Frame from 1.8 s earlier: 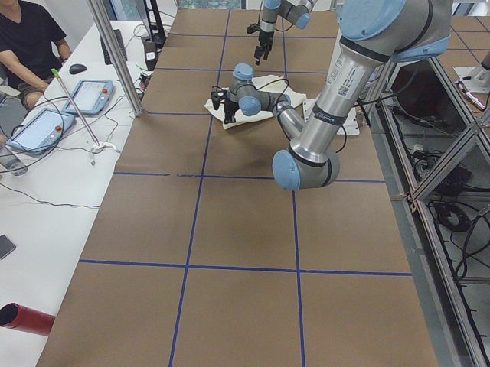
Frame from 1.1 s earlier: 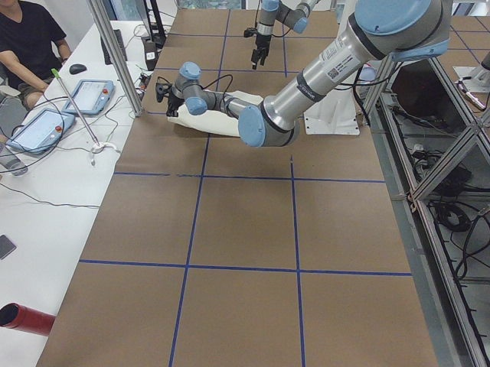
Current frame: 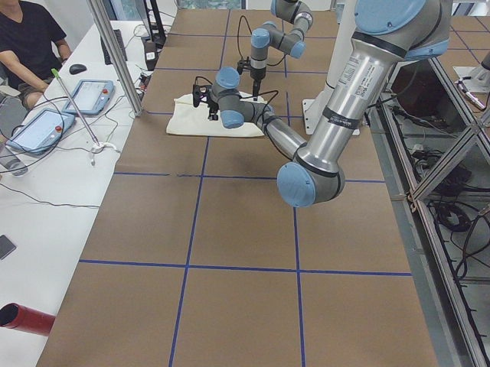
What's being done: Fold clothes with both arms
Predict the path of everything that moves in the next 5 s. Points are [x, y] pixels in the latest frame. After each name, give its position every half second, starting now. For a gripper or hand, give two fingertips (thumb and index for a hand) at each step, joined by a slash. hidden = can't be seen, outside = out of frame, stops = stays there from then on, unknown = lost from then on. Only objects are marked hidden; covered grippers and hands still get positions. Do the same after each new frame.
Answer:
robot's left gripper: [210, 118]/[209, 107] [211, 119]/[211, 109] [211, 120]/[211, 110] [212, 121]/[211, 110] [212, 121]/[212, 110] [214, 119]/[213, 108] [217, 116]/[216, 104] [220, 112]/[219, 100] [220, 110]/[220, 98] stops
robot's right gripper: [256, 99]/[258, 89] [257, 107]/[256, 95] [259, 108]/[258, 95] [260, 106]/[258, 93] [258, 100]/[255, 87] [256, 86]/[253, 74] [252, 88]/[252, 76] [247, 91]/[255, 84] [247, 92]/[258, 88] [251, 95]/[263, 92] [253, 98]/[264, 94]

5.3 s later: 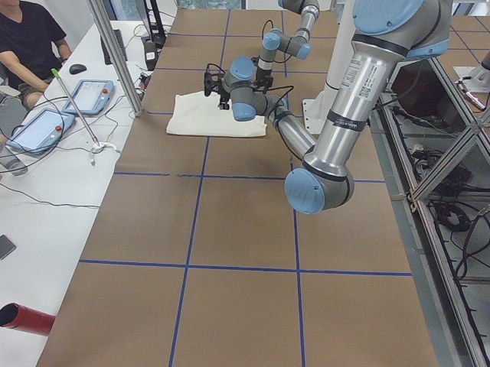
cream cloth garment: [217, 115] [217, 115] [218, 115] [219, 115] [221, 113] [222, 112] [222, 112] [223, 112] [225, 112] [228, 112] [231, 112]
robot's left gripper: [221, 107]/[221, 95] [224, 107]/[224, 95] [225, 107]/[225, 96] [242, 112]/[240, 101] [262, 124]/[258, 115] [268, 129]/[263, 120] [268, 132]/[263, 123] [269, 134]/[265, 126] [269, 133]/[267, 130] [268, 128]/[268, 128] [280, 109]/[280, 108]
robot's right gripper: [252, 98]/[263, 95] [254, 99]/[261, 97] [258, 97]/[258, 97] [261, 90]/[261, 90] [262, 90]/[262, 90] [261, 89]/[262, 89] [260, 89]/[261, 89] [260, 88]/[260, 88] [259, 88]/[259, 88] [259, 88]/[260, 88] [269, 84]/[269, 84]

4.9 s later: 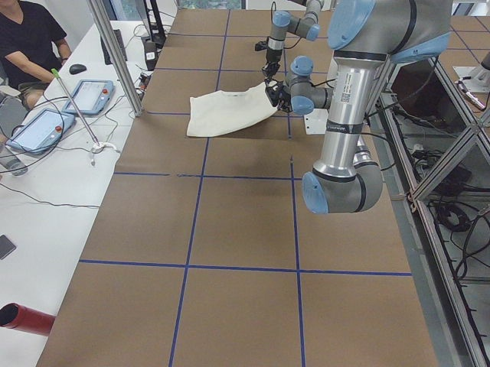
cream cloth garment: [230, 112] [235, 112] [240, 113] [246, 114] [242, 115] [237, 114] [233, 112] [232, 112] [231, 111] [233, 110] [235, 110]
robot's left gripper: [277, 112]/[276, 111] [293, 100]/[293, 100] [296, 94]/[296, 94] [269, 95]/[268, 95] [244, 110]/[244, 110] [220, 119]/[220, 119] [213, 120]/[213, 114] [229, 123]/[229, 123] [238, 126]/[238, 126] [249, 117]/[249, 117] [259, 114]/[259, 114]
robot's right gripper: [265, 84]/[265, 84] [291, 82]/[292, 82] [291, 77]/[291, 77] [265, 75]/[265, 75] [242, 84]/[242, 84] [230, 90]/[230, 89] [227, 91]/[227, 90] stops

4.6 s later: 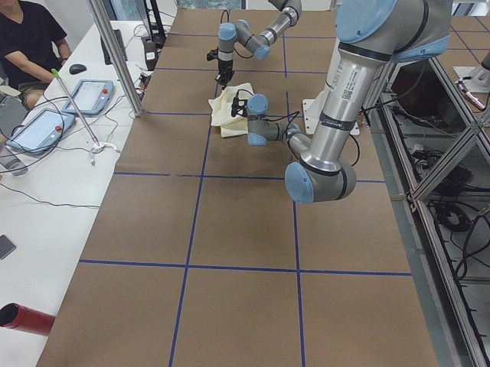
robot's left gripper: [253, 115]/[253, 115] [264, 113]/[264, 113] [279, 110]/[279, 109] [282, 103]/[282, 103] [275, 104]/[275, 103] [264, 107]/[264, 107] [259, 111]/[259, 111] [260, 114]/[260, 114] [263, 115]/[263, 115] [266, 120]/[266, 120] [249, 144]/[249, 144]
robot's right gripper: [225, 90]/[225, 90] [224, 90]/[225, 90] [225, 90]/[225, 90] [219, 88]/[225, 85] [209, 73]/[220, 68] [211, 68]/[221, 63] [212, 67]/[222, 62] [213, 66]/[223, 61] [217, 64]/[226, 59] [228, 58]/[235, 52] [232, 44]/[236, 37]

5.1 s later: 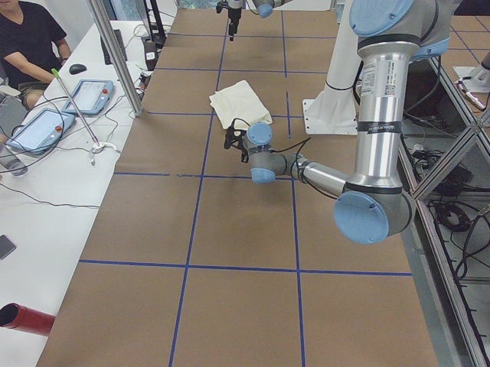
robot's left gripper: [246, 149]/[246, 149] [221, 181]/[221, 181] [206, 213]/[211, 204] [214, 229]/[226, 208] [220, 237]/[231, 215] [218, 235]/[230, 213] [217, 233]/[228, 211] [219, 239]/[230, 216] [217, 241]/[226, 218] [217, 239]/[224, 215] [216, 238]/[223, 214]
robot's right gripper: [232, 42]/[235, 35] [236, 29]/[237, 22] [241, 19]/[241, 12] [246, 15]/[246, 8] [245, 14]/[245, 7] [244, 14]/[244, 7] [244, 15]/[244, 8] [244, 15]/[244, 9] [245, 12]/[245, 6] stops

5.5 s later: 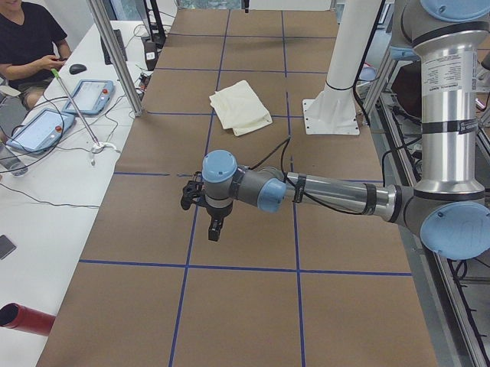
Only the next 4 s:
hand on the left: [57, 57]/[64, 62] [38, 55]/[42, 60] [19, 53]/[20, 58] [5, 51]/[4, 57] outside outside outside [26, 48]/[27, 53] [56, 71]/[58, 78]
hand on the right: [60, 59]/[58, 64] [55, 45]/[61, 52] [51, 32]/[63, 40] [52, 20]/[68, 27] [64, 16]/[77, 17] [59, 33]/[68, 36] [55, 50]/[60, 56] [53, 60]/[55, 67] outside
robot's left gripper: [216, 237]/[223, 214] [219, 247]/[227, 223] [218, 248]/[227, 224] [217, 247]/[226, 223] [217, 246]/[225, 222] [217, 246]/[225, 222] [218, 252]/[226, 227] [219, 249]/[226, 224] [221, 247]/[227, 221]

